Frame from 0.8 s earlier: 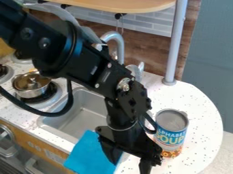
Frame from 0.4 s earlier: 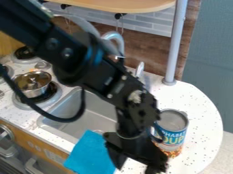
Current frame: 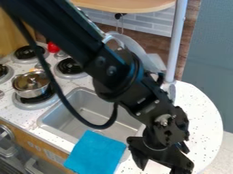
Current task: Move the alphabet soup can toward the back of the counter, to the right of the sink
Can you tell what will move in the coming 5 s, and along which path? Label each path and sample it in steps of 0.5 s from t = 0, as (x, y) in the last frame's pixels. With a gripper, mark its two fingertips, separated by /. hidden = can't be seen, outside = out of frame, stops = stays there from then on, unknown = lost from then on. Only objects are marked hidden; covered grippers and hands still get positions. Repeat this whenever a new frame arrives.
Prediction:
alphabet soup can: hidden hidden (170, 133) (170, 130) (169, 127) (167, 122) (167, 113) (171, 106) (177, 99) (178, 97) (179, 96)
black robot gripper: (143, 170)/(174, 173) (144, 163)/(172, 170) (146, 156)/(172, 165) (149, 150)/(174, 158) (152, 145)/(176, 152) (152, 136)/(177, 142) (152, 128)/(176, 132) (157, 122)/(179, 126) (164, 115)/(185, 119) stops

